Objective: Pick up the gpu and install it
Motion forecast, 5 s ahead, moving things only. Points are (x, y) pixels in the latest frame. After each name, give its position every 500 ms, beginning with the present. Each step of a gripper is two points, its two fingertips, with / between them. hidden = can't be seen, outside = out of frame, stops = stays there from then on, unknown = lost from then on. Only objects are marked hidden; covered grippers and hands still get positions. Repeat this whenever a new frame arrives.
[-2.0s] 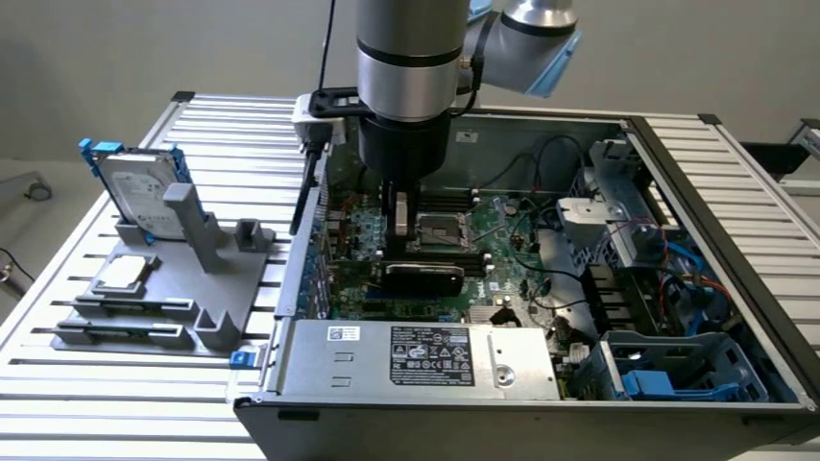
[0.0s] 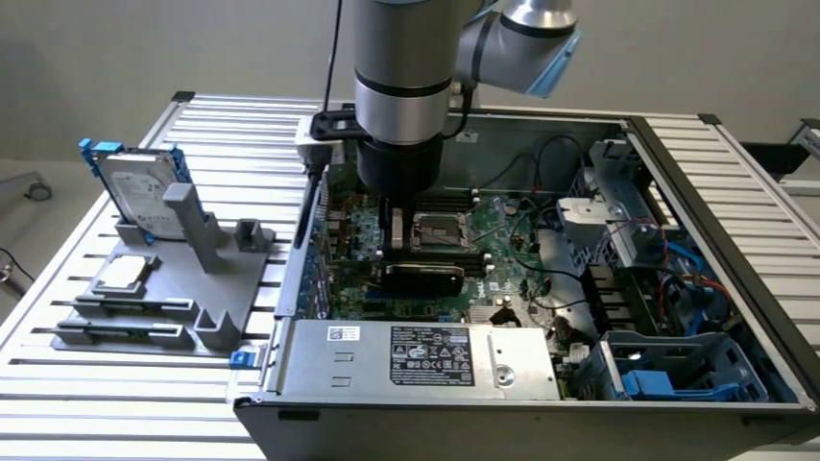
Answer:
gripper: (393, 256)/(393, 256) (393, 256)/(393, 257) (393, 257)/(393, 258) (393, 258)/(393, 259) (393, 259)/(393, 260) (393, 259)/(393, 259) (393, 253)/(393, 253) (390, 249)/(390, 250) (383, 249)/(383, 250) (375, 250)/(375, 251) (366, 252)/(366, 252)

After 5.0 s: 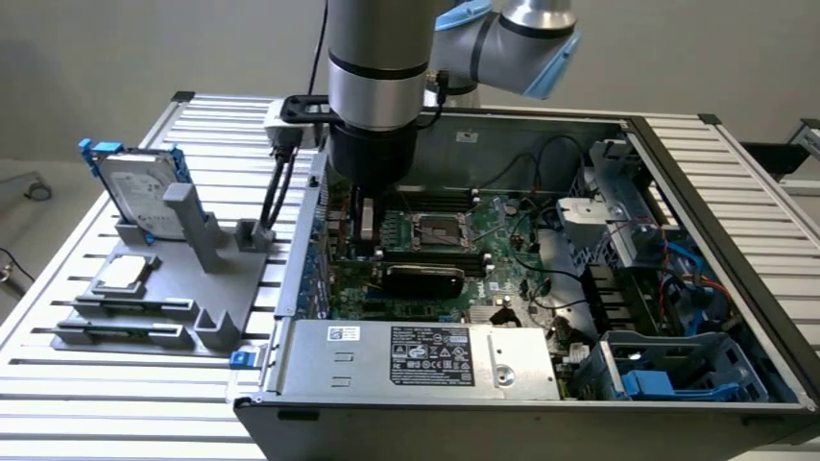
gripper: (366, 252)/(366, 252) (360, 253)/(360, 254) (356, 254)/(356, 255) (351, 254)/(351, 254) (347, 252)/(347, 253) (346, 250)/(346, 251) (343, 252)/(343, 252) stops

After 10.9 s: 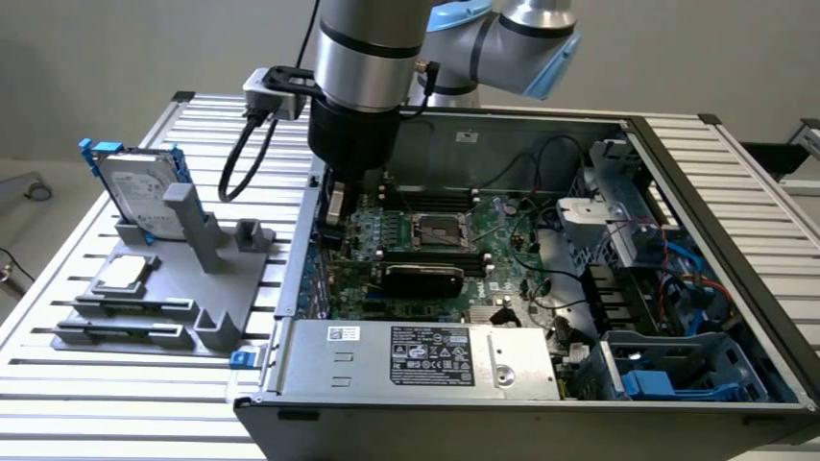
gripper: (332, 245)/(332, 246) (332, 246)/(332, 246) (332, 246)/(332, 246) (332, 244)/(332, 245) (332, 240)/(332, 241) (339, 241)/(339, 241) (352, 242)/(352, 242) (366, 242)/(366, 243) (378, 242)/(378, 243) (391, 242)/(390, 243) (403, 242)/(403, 243)

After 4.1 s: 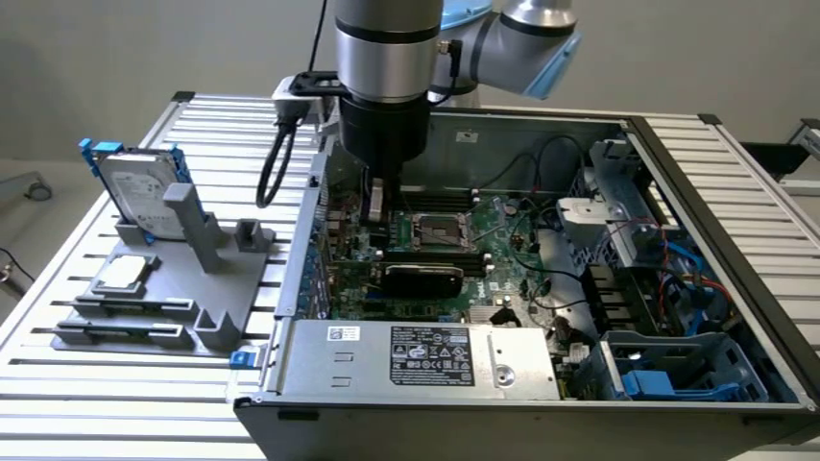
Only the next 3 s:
gripper: (380, 242)/(380, 243) (393, 242)/(393, 243) (406, 242)/(406, 243) (412, 241)/(412, 242) stops

